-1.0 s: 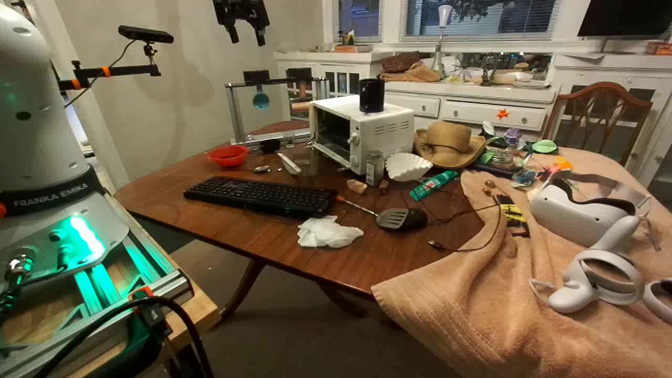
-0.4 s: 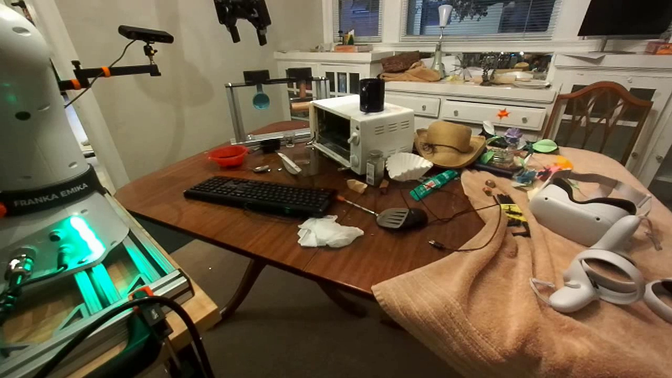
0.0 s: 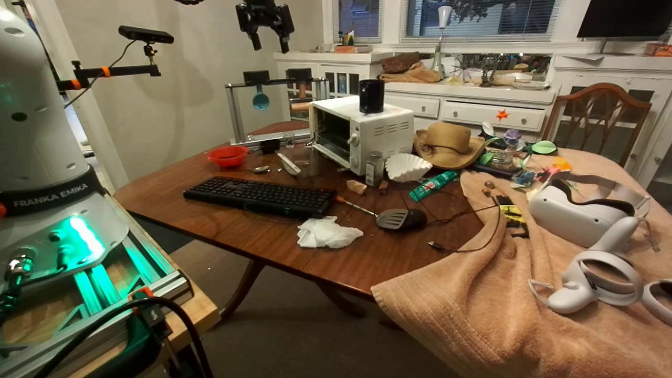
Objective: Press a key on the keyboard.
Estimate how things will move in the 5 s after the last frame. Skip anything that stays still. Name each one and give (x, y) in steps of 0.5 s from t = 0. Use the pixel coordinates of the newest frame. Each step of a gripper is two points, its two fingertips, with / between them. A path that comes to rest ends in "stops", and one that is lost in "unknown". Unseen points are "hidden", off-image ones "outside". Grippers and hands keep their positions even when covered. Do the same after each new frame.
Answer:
gripper: (286, 53)/(260, 51) (311, 83)/(295, 83) (312, 115)/(311, 115) (313, 122)/(313, 122) (325, 143)/(325, 143) (327, 169)/(326, 169) (328, 175)/(328, 175) (331, 175)/(330, 175) (334, 183)/(334, 183) (335, 188)/(335, 187) (334, 190)/(334, 190)

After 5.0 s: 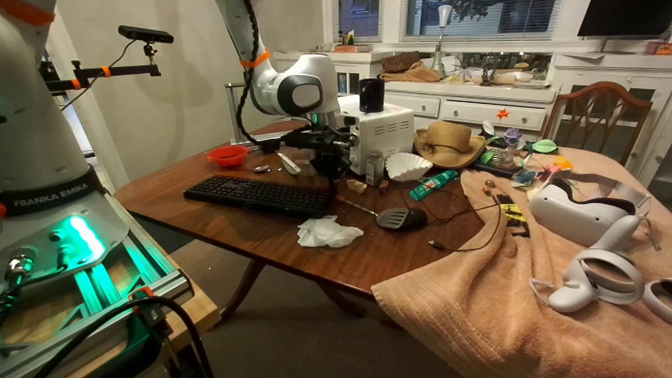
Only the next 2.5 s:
gripper: (334, 190)/(334, 190) (335, 191)/(334, 191) (335, 192)/(335, 191) (333, 185)/(333, 185) (333, 169)/(323, 167) (327, 154)/(304, 150)

